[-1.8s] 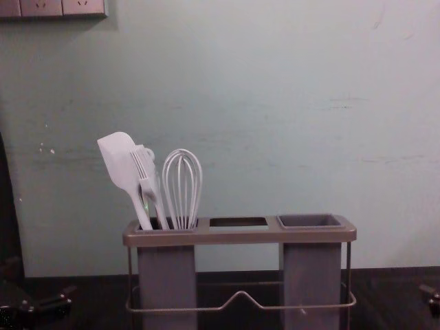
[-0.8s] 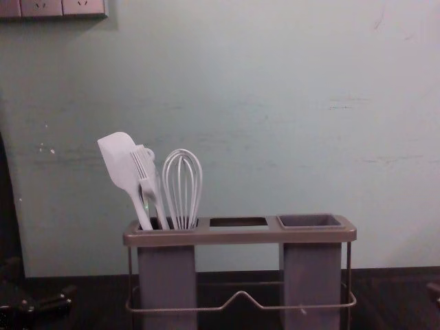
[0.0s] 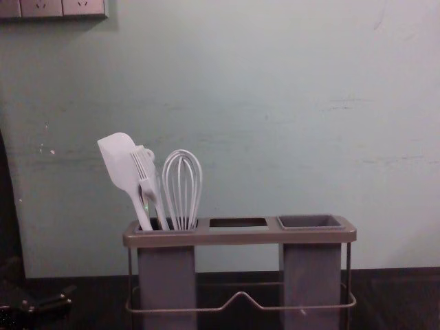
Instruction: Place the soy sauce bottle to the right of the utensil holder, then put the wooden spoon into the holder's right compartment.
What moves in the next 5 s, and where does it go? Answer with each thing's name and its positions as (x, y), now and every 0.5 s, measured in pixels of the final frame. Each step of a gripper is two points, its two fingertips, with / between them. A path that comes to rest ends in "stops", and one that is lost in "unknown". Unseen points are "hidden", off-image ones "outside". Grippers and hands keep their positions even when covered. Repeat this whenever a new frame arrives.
soy sauce bottle with red cap: hidden hidden hidden hidden hidden hidden hidden (439, 283) (415, 279) (384, 274) (378, 278)
robot's right gripper: outside outside (415, 274)/outside (413, 310)/outside (411, 311)/outside (426, 296)/outside outside outside (392, 209)/(412, 205) (367, 212)/(386, 209) (366, 206)/(398, 203)

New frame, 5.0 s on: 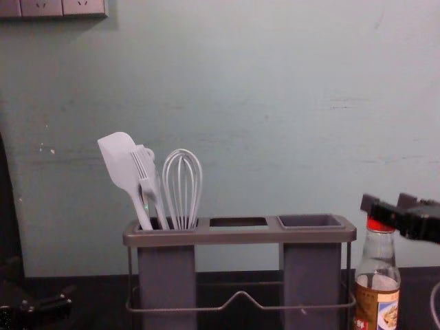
robot's right gripper: (366, 206)/(398, 203) (380, 153)/(429, 151) (366, 166)/(415, 149) (320, 323)/(371, 281) outside/(368, 291) outside/(360, 317) outside outside outside outside outside

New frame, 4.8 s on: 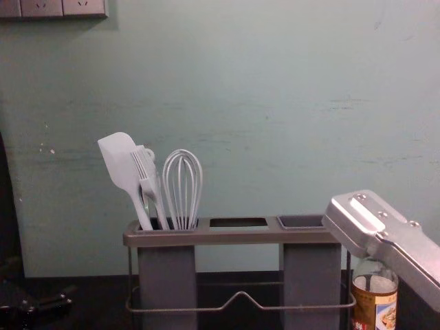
wooden spoon: hidden hidden hidden (371, 324) (382, 235) (377, 165) (332, 149) (307, 121) (301, 134) (296, 166) (299, 199)
robot's right gripper: outside outside outside (309, 315)/(355, 283) (311, 191)/(358, 173) (315, 91)/(370, 76) (285, 87)/(336, 71) (263, 63)/(311, 50) (264, 71)/(309, 59) (257, 113)/(300, 99) (259, 145)/(302, 130)

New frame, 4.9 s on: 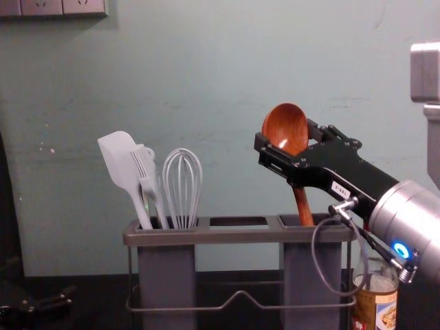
wooden spoon: (300, 197) (298, 210) (297, 228) (296, 236) stops
robot's right gripper: (259, 141)/(302, 127) (258, 156)/(301, 141) (257, 157)/(309, 140) (266, 134)/(322, 113) (316, 102)/(376, 81) (409, 103)/outside outside (435, 269)/outside (424, 290)/outside (427, 282)/outside (426, 282)/outside

